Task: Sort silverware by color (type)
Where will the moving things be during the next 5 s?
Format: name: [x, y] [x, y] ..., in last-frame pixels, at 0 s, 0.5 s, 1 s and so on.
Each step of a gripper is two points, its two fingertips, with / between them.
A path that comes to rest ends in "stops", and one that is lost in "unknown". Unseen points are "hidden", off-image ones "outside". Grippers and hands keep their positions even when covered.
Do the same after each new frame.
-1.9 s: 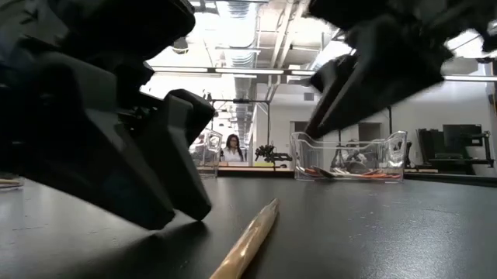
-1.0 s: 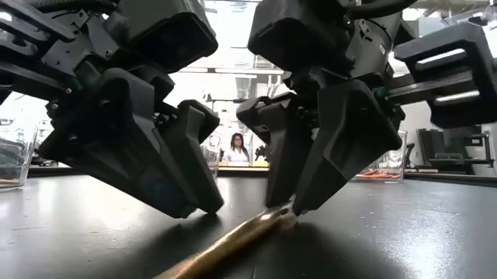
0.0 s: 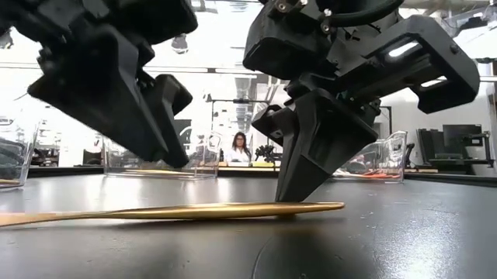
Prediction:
gold knife: [161, 212] [174, 212] [188, 211] [199, 211] [200, 210] [200, 208] [203, 208] [201, 208] [196, 197] [194, 144] [178, 75]
left gripper: [157, 157]/[182, 164] [156, 178]/[181, 178] [155, 199]/[180, 193] [156, 216]/[179, 205] [166, 214]/[184, 205] [175, 212]/[188, 205] [178, 212]/[191, 205] [179, 212]/[192, 204] [181, 202]/[192, 193] [188, 147]/[194, 142] [182, 75]/[187, 73]
right gripper: [287, 206]/[280, 203] [279, 193]/[273, 190] [270, 180]/[265, 176] [261, 166]/[255, 163] [244, 150]/[239, 146] [227, 134]/[222, 129] [224, 129]/[219, 124] [224, 129]/[219, 124] [229, 130]/[224, 126] [249, 124]/[244, 120] [274, 56]/[270, 52]

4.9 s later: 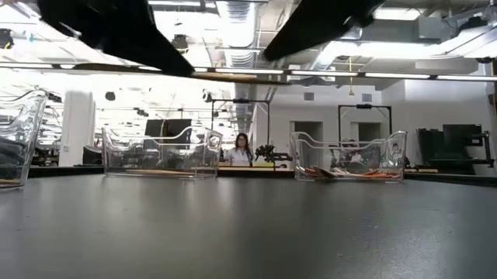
gold knife: [180, 74] [168, 81] [180, 121] [180, 124] [169, 160] [158, 170] stops
left gripper: [186, 74]/[191, 71] [165, 79]/[169, 78] [172, 116]/[175, 115] [172, 120]/[175, 119] [170, 120]/[175, 119] [188, 94]/[192, 92] [190, 56]/[196, 52] [191, 45]/[196, 37] [205, 63]/[210, 52] [233, 77]/[240, 70] [240, 78]/[247, 72]
right gripper: [269, 59]/[264, 55] [297, 43]/[294, 40] [306, 70]/[302, 67] [297, 57]/[293, 51] [303, 53]/[299, 48] [303, 59]/[299, 53] [306, 70]/[302, 66] [312, 80]/[308, 77] [318, 98]/[314, 94] [309, 110]/[305, 105] [316, 116]/[311, 112]

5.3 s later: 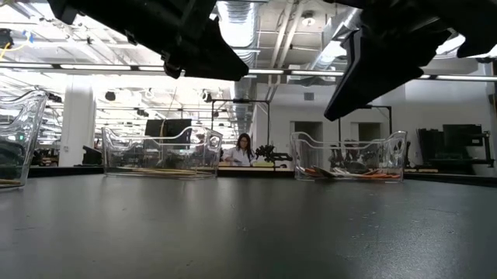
left gripper: [239, 78]/[247, 71] [237, 54]/[245, 44] outside outside [165, 32]/[162, 21] [154, 40]/[152, 35] [152, 52]/[151, 48] [151, 61]/[150, 58] [150, 69]/[148, 66] [149, 78]/[148, 75] [148, 59]/[147, 56]
right gripper: [331, 120]/[325, 115] [335, 127]/[330, 123] [360, 43]/[355, 40] [376, 16]/[373, 15] outside [400, 8]/[399, 4] [407, 13]/[406, 9] [406, 18]/[406, 14] [404, 22]/[404, 18] [401, 26]/[401, 22] [404, 33]/[404, 29]

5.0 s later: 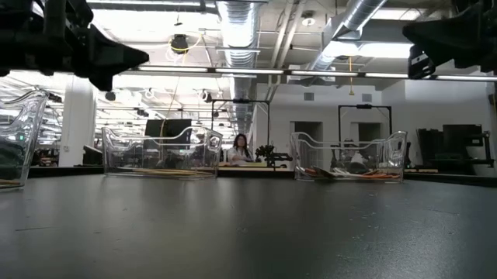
left gripper: [148, 59]/[147, 56] [138, 42]/[137, 39] [133, 29]/[132, 25] [123, 22]/[122, 19] [116, 26]/[114, 23] [120, 50]/[119, 47] [122, 62]/[122, 59] stops
right gripper: [404, 33]/[404, 29] outside outside outside [441, 10]/[442, 6] [437, 23]/[438, 19] [435, 34]/[436, 30] [435, 37]/[436, 33] stops

